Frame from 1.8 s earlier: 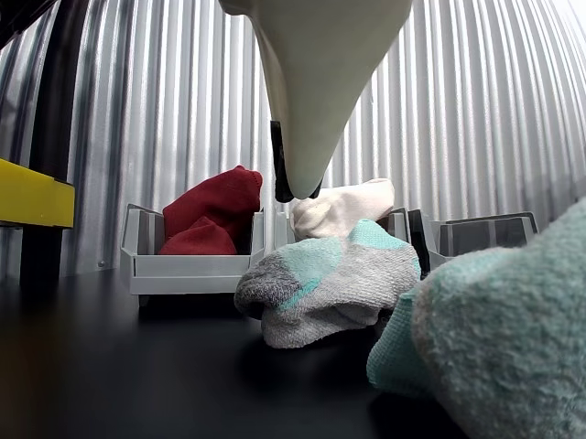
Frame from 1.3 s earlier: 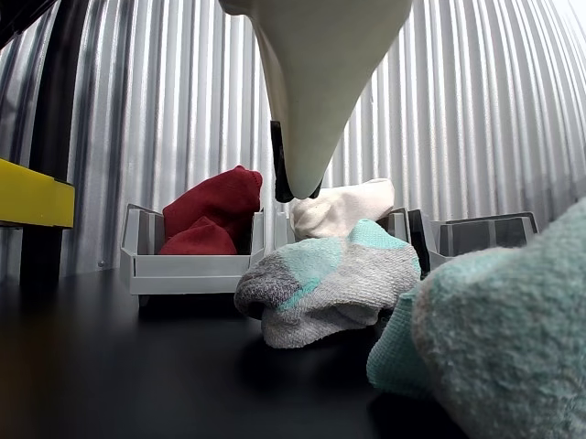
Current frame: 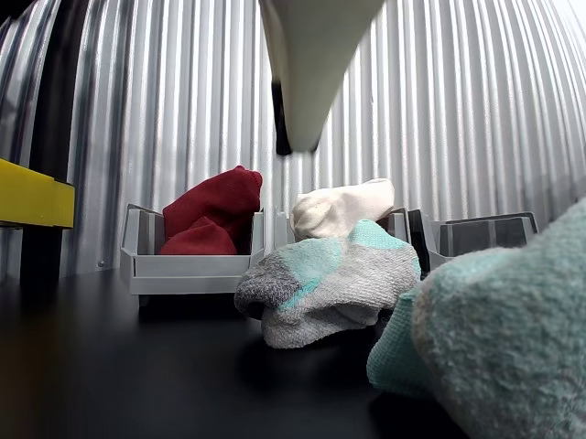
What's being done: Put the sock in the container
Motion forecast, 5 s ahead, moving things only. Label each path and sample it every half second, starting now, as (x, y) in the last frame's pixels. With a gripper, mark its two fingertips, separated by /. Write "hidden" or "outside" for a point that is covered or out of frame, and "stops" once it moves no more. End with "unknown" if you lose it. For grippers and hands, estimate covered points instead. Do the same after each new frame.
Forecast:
gray and teal sock: (522, 331) (522, 331) (485, 327) (438, 322) (353, 326) (323, 327) (320, 327) (301, 327) (292, 333) (288, 340) (320, 325)
white robot gripper: (302, 151)/(290, 155) outside outside (306, 92)/(293, 94) (309, 125)/(297, 124) (316, 141)/(302, 138) (326, 118)/(219, 153) (332, 153)/(185, 170) (336, 274)/(190, 229) (339, 413)/(201, 297) (335, 318)/(286, 293)

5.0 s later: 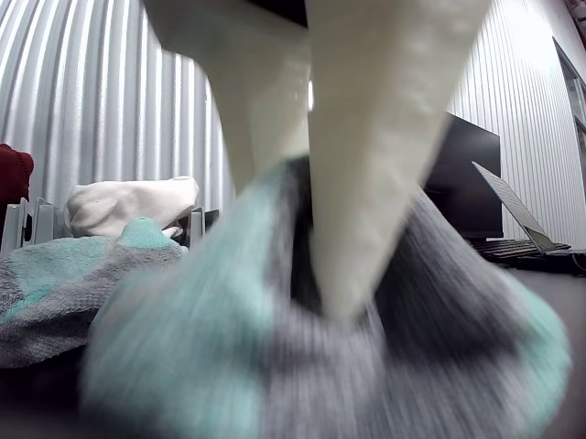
gray and teal sock: (320, 325) (308, 60) (300, 102) (297, 149) (298, 195) (303, 229) (316, 247) (379, 247) (477, 248) (509, 249) (487, 249)
white robot gripper: (335, 318)/(286, 293) (303, 56)/(294, 60) (300, 102)/(292, 103) (298, 153)/(291, 153) (298, 199)/(291, 198) (297, 214)/(282, 197) (296, 189)/(275, 161) (296, 95)/(281, 83) (297, 9)/(289, 7) outside outside

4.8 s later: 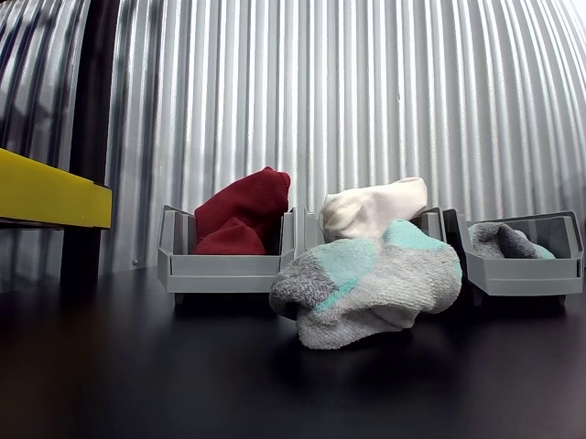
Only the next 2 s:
gray and teal sock: (506, 249) (458, 248) (428, 248) stops
white robot gripper: outside outside (302, 154)/(290, 156) (303, 178)/(291, 179) (303, 202)/(291, 203)

